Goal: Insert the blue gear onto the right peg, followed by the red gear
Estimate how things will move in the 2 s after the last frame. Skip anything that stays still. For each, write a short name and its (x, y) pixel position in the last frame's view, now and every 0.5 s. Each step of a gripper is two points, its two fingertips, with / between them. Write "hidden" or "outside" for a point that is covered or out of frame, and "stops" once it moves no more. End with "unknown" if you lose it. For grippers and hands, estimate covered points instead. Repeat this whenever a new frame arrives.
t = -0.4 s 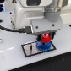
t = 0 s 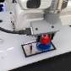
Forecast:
red gear: (45, 39) (45, 39) (45, 40) (45, 42) (45, 43)
gripper: (39, 40)/(49, 39) (39, 41)/(48, 39) (39, 41)/(49, 40) (39, 43)/(48, 42) (39, 45)/(48, 43)

